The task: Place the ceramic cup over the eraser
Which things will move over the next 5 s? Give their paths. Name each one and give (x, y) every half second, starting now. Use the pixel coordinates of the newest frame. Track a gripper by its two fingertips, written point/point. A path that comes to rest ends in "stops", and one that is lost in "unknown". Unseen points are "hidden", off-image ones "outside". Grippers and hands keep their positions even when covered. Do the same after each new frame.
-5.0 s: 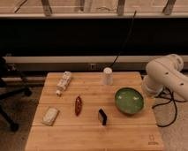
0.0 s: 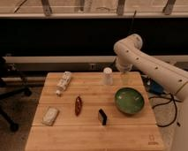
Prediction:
robot's right gripper: (124, 85)/(117, 69) (122, 85)/(115, 69) (120, 83)/(112, 68) (119, 82)/(110, 67) (118, 82)/(109, 68) (117, 82)/(109, 68) (116, 79)/(106, 65) (113, 79)/(104, 66) (111, 80)/(101, 69) (111, 80)/(103, 70) (109, 77)/(107, 74)

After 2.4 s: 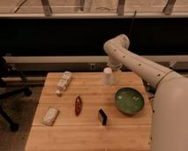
robot's right gripper: (117, 82)/(109, 68) (117, 79)/(107, 66) (114, 79)/(104, 66) (112, 80)/(102, 68) (111, 80)/(102, 69) (110, 77)/(106, 73) (108, 75)/(107, 74) (109, 71)/(108, 70) (113, 69)/(112, 69) (113, 70)/(112, 70) (112, 71)/(111, 71)

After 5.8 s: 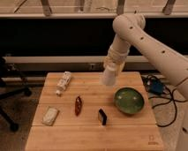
white ceramic cup: (110, 75) (108, 77) (106, 81) (106, 86) (106, 94) (106, 102) (106, 108) (103, 112) (101, 115) stops
robot's right gripper: (112, 74)/(110, 73) (110, 75)/(109, 75) (109, 79)/(107, 78) (108, 83)/(107, 82) (109, 91)/(107, 90) (110, 98)/(108, 97) (109, 105)/(108, 104) (106, 108)/(104, 107) (103, 110)/(102, 109) (105, 114)/(94, 107) (110, 118)/(92, 105)

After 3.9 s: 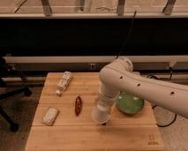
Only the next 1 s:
robot's right gripper: (103, 110)/(102, 109) (104, 113)/(96, 107) (110, 118)/(91, 106)

